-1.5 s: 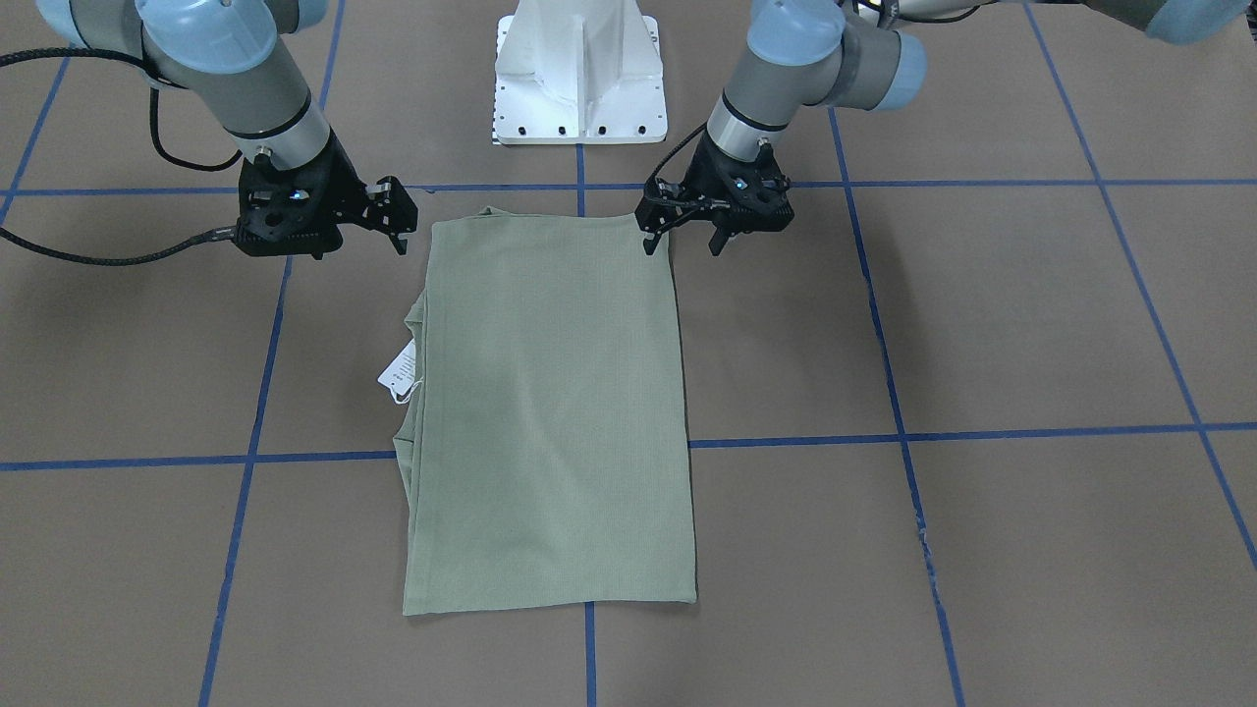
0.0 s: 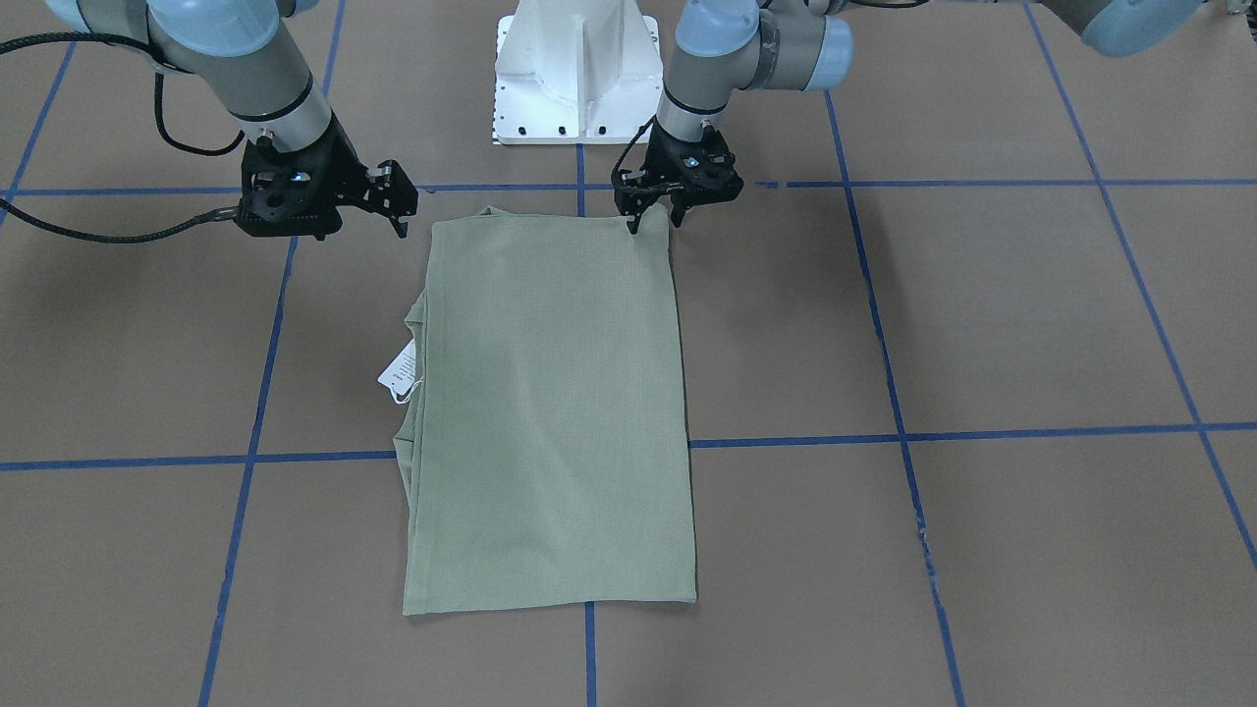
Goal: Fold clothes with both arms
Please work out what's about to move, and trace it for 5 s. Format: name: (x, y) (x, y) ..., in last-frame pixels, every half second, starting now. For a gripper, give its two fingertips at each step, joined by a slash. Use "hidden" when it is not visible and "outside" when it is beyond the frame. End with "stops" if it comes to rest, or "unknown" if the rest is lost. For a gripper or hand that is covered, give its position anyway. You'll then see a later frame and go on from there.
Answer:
robot's left gripper: (673, 225)/(631, 230) (672, 228)/(634, 233) (666, 228)/(636, 233) (648, 225)/(647, 225) (645, 219)/(643, 220) (634, 206)/(633, 206) (631, 192)/(630, 192) stops
robot's right gripper: (402, 232)/(327, 235) (402, 232)/(327, 235) (402, 232)/(327, 235) (401, 233)/(327, 236) (413, 230)/(341, 228) (462, 212)/(399, 199) (481, 205)/(425, 184) (488, 224)/(437, 199) stops

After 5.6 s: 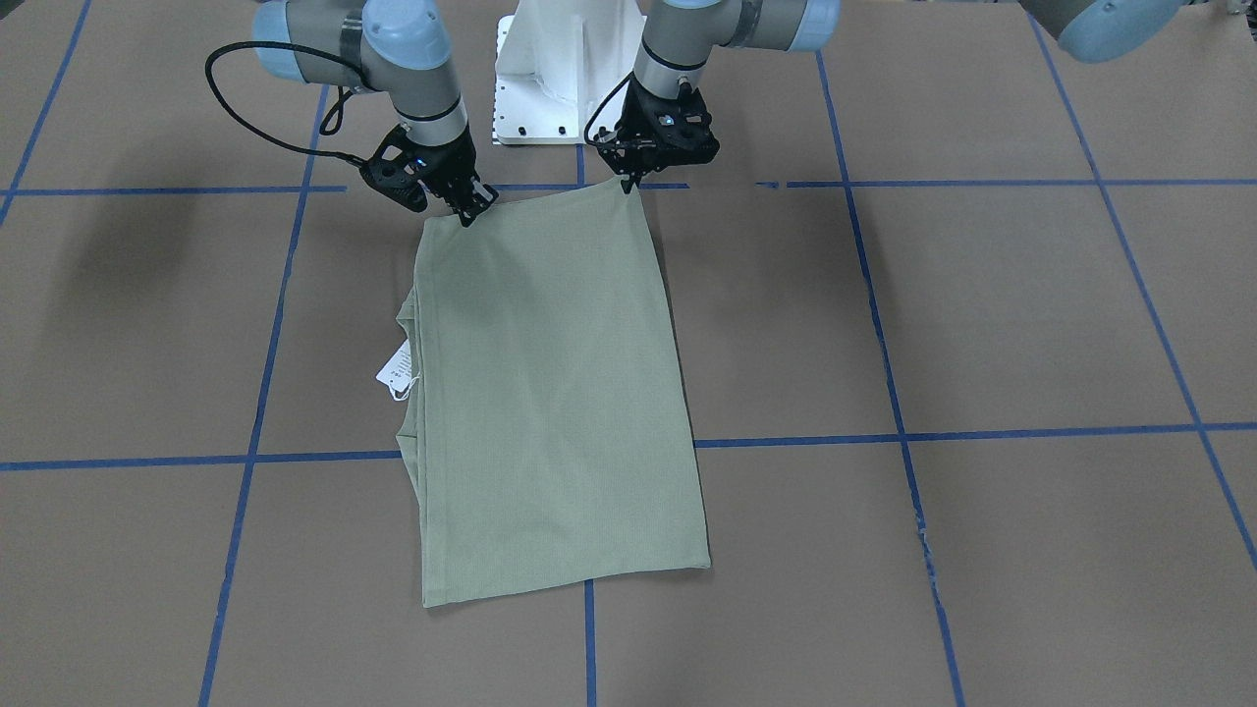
green garment with white tag: (552, 399) (556, 379) (561, 359) (561, 331) (560, 301) (560, 309) (560, 339) (560, 350) stops
robot's left gripper: (628, 191)/(627, 191) (627, 188)/(625, 189) (636, 162)/(634, 162) (639, 103)/(638, 103) (640, 99)/(638, 99) (642, 168)/(640, 168) (655, 256)/(653, 256) (659, 306)/(657, 306) (657, 323)/(655, 323) (670, 413)/(666, 413) (785, 489)/(714, 501)
robot's right gripper: (469, 223)/(464, 220) (480, 218)/(478, 217) (492, 189)/(489, 187) (508, 104)/(506, 103) (501, 115)/(498, 114) (482, 172)/(479, 171) (474, 248)/(471, 247) (461, 307)/(458, 305) (472, 342)/(468, 340) (469, 391)/(448, 377) (483, 430)/(430, 394)

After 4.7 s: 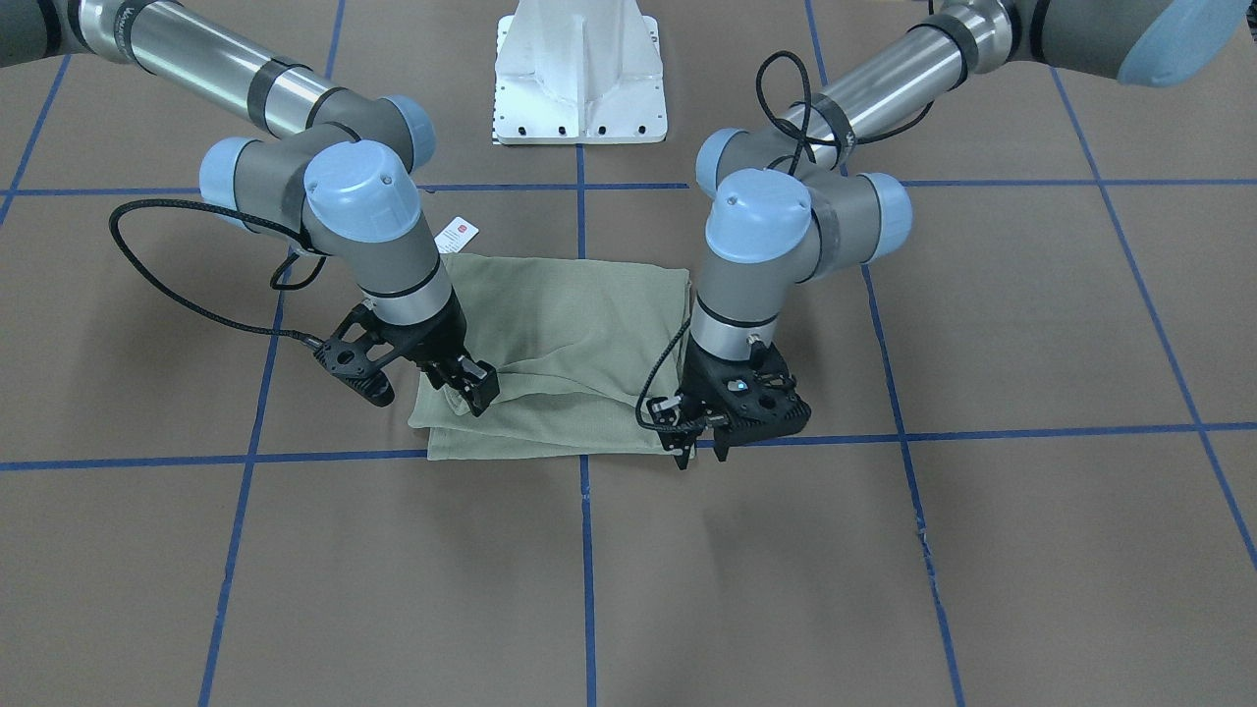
robot's left gripper: (714, 455)/(681, 461) (816, 497)/(739, 506) (1031, 500)/(941, 492) outside/(1176, 420) outside outside outside outside outside outside outside
robot's right gripper: (477, 408)/(444, 386) (464, 442)/(407, 405) (262, 487)/(191, 459) outside outside outside outside outside stops

